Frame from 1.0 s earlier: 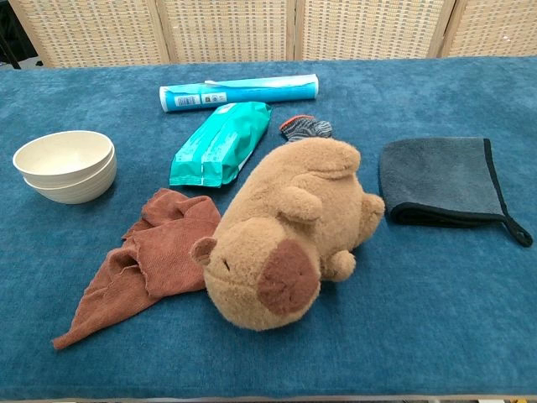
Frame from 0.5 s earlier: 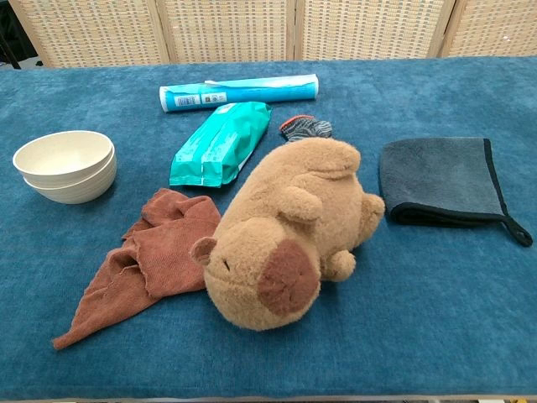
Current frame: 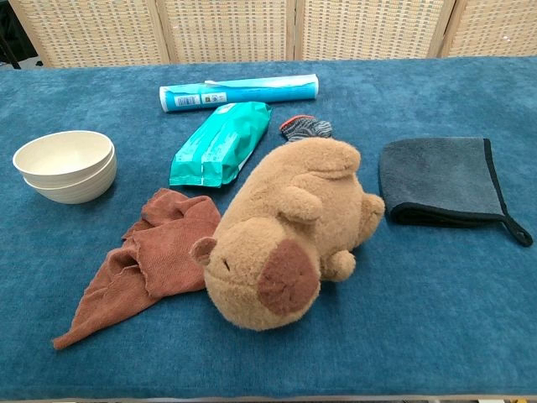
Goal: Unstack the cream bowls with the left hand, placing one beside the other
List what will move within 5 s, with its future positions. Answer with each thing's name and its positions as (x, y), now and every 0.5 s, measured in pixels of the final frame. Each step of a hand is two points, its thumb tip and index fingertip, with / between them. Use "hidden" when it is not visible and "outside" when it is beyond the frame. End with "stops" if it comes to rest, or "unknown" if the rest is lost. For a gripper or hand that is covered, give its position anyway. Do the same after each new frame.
cream bowl: (65, 162) (65, 162) (65, 162) (65, 162) (65, 162) (65, 162) (66, 161) (69, 160) (70, 159) (72, 157) (73, 154)
black robot hand: outside outside outside (2, 166)/(34, 135) (9, 183)/(41, 153) (10, 187)/(39, 158) (22, 176)/(49, 149) (35, 181)/(60, 154) (35, 177)/(44, 170) (34, 176)/(39, 172) (29, 161)/(34, 157)

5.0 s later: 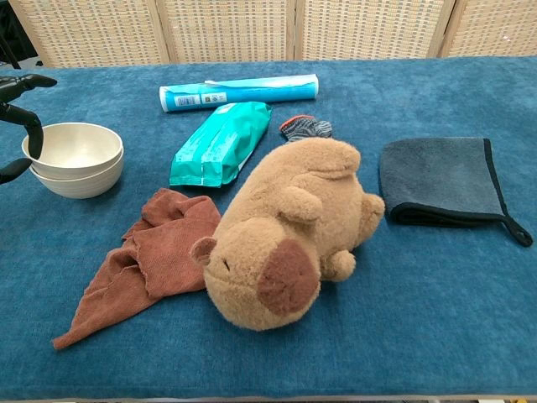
cream bowl: (73, 154) (62, 132) (35, 95) (0, 97) (0, 136) (0, 186) (0, 218) (0, 234) (0, 243) stops
black robot hand: (29, 161)/(34, 157) (15, 138)/(21, 134) outside outside outside outside outside outside outside outside outside

